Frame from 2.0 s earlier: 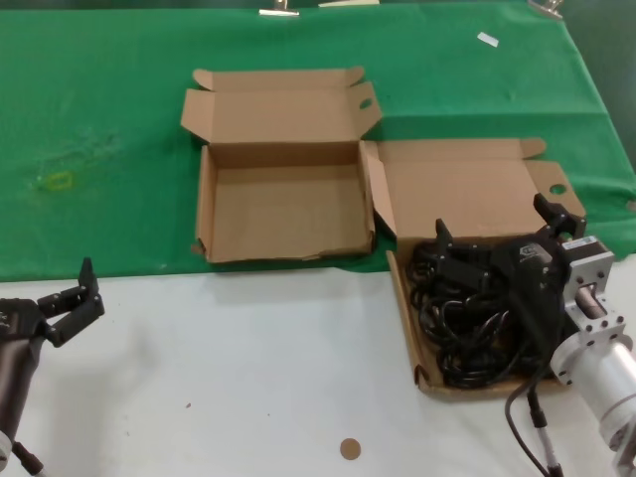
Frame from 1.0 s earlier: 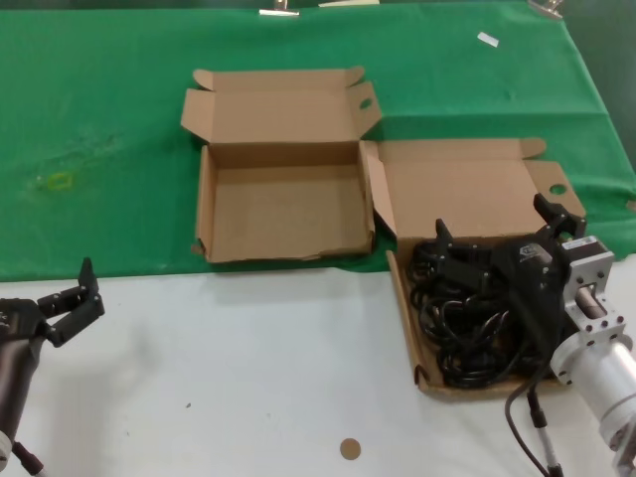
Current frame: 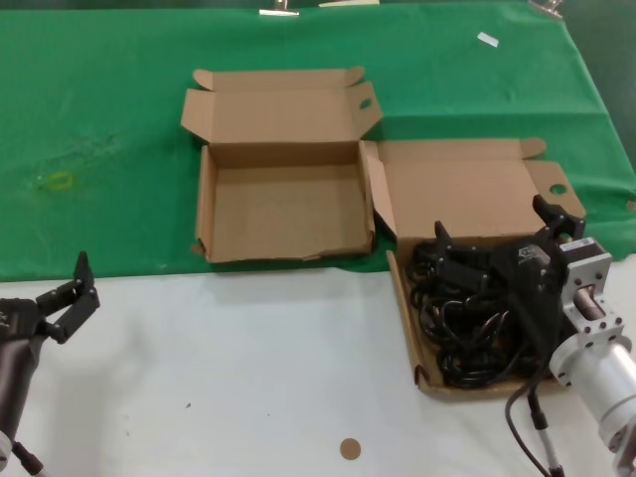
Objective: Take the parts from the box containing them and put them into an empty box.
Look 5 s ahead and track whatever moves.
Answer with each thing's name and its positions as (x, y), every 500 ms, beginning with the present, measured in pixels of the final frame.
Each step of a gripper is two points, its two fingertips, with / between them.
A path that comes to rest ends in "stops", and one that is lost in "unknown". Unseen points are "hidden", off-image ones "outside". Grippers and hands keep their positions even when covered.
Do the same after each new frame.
bundled black power cord: (493, 321) (493, 321) (493, 321) (493, 321) (493, 321) (493, 321) (491, 308) (489, 286) (455, 228) (370, 183) (296, 171)
robot's left gripper: outside/(86, 256) (1, 255)/(71, 250) (21, 249)/(54, 247) (33, 247)/(43, 246) stops
robot's right gripper: (443, 228)/(537, 203) (449, 243)/(539, 199) (454, 288)/(519, 213) (503, 345)/(528, 249) (532, 338)/(543, 247) (522, 332)/(527, 265) (514, 321)/(517, 283) (512, 301)/(512, 283) (478, 236)/(478, 219) (386, 188)/(386, 172) (306, 179)/(306, 163)

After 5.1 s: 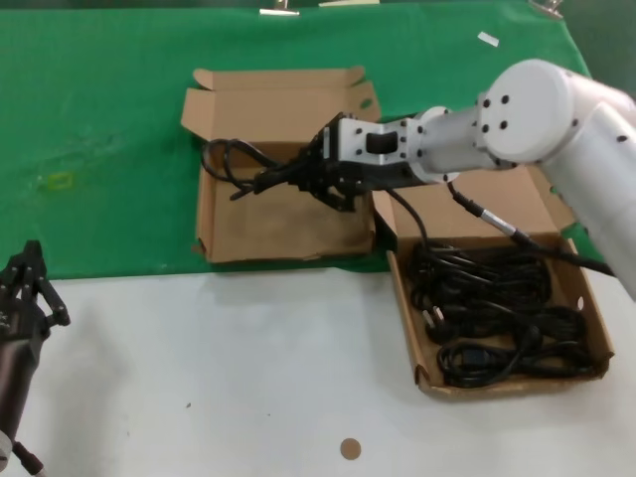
bundled black power cord: (282, 170) (280, 170) (278, 185) stops
robot's left gripper: (35, 247)/(42, 246) (35, 247)/(42, 246) (34, 247)/(42, 246) (24, 249)/(52, 247) (3, 254)/(70, 250) outside/(84, 255) outside/(89, 259) stops
robot's right gripper: (299, 179)/(299, 163) (297, 171)/(298, 152) (291, 184)/(295, 142) (280, 204)/(304, 137) (294, 212)/(345, 141) (335, 215)/(407, 157) (398, 220)/(485, 182) (445, 226)/(539, 202) stops

